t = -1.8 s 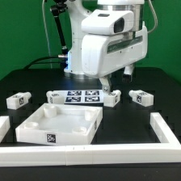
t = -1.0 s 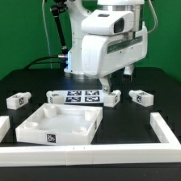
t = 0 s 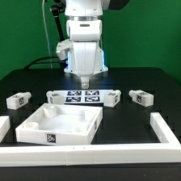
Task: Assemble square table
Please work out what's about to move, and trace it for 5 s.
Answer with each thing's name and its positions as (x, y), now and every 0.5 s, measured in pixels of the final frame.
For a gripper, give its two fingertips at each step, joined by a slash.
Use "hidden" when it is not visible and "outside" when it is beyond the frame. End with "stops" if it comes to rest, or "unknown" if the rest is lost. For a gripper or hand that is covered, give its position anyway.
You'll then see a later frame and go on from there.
white square tabletop: (60, 124) (60, 124) (60, 125) (60, 125) (62, 127) (79, 128) (106, 130) (117, 130) (122, 130) (124, 130) (124, 130)
gripper: (85, 87)/(84, 78) (63, 104)/(68, 92) (65, 116)/(70, 104) (67, 111)/(68, 110) (67, 111)/(68, 110) (82, 113)/(82, 112) (95, 116)/(95, 115) (111, 117)/(110, 116) (112, 117)/(111, 116) (114, 116)/(114, 115) (115, 122)/(113, 109)

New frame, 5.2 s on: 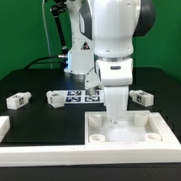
white table leg: (142, 98) (142, 98) (142, 98) (142, 98) (142, 98) (142, 98) (142, 98) (142, 98) (142, 98) (142, 98) (138, 84)
gripper: (115, 123)/(113, 109) (114, 123)/(112, 109) (126, 107)/(130, 95) (139, 100)/(153, 91) (148, 96)/(165, 89) (150, 94)/(166, 87) (144, 97)/(160, 89) (142, 98)/(158, 91) (140, 100)/(153, 93) (143, 98)/(150, 95) (141, 90)/(149, 86)

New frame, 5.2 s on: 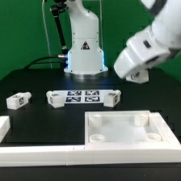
white table leg: (136, 75) (135, 74) (137, 78) (139, 81) (132, 89) (125, 101) (150, 108) (154, 107) (154, 113) (155, 121) (153, 123)
gripper: (136, 75)/(144, 71) (134, 72)/(142, 69) (124, 58)/(134, 56) (133, 74)/(144, 72) (123, 78)/(136, 77) (112, 91)/(126, 90) (143, 99)/(156, 96) (141, 94)/(154, 92) (148, 105)/(160, 102) (144, 112)/(156, 109) (145, 114)/(157, 111)

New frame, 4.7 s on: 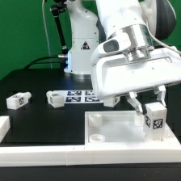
gripper: (144, 114)/(157, 111) (142, 115)/(159, 111) (137, 116)/(164, 110) (132, 114)/(160, 106) (139, 110)/(169, 100) (139, 111)/(169, 100) (136, 118)/(167, 108) (144, 115)/(159, 111) (145, 114)/(159, 114) (148, 113)/(157, 116) (140, 114)/(171, 112)

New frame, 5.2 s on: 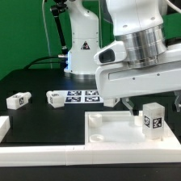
gripper: (139, 115)/(172, 111) (139, 121)/(171, 113) (146, 119)/(161, 116) (147, 118)/(159, 120) (148, 117)/(156, 121) (136, 119)/(168, 120) (137, 122)/(168, 115) (146, 119)/(161, 118) (146, 117)/(158, 120) (150, 116)/(158, 121) (155, 116)/(161, 124)

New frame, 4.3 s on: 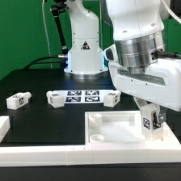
gripper: (148, 116)/(158, 120) (157, 117)/(159, 122) (150, 114)/(173, 123) (139, 118)/(171, 120) (138, 120)/(170, 118) (145, 119)/(160, 120) (147, 117)/(155, 122) (151, 116)/(152, 122) (152, 116)/(150, 121) (154, 113)/(150, 125) (160, 91)/(159, 101)

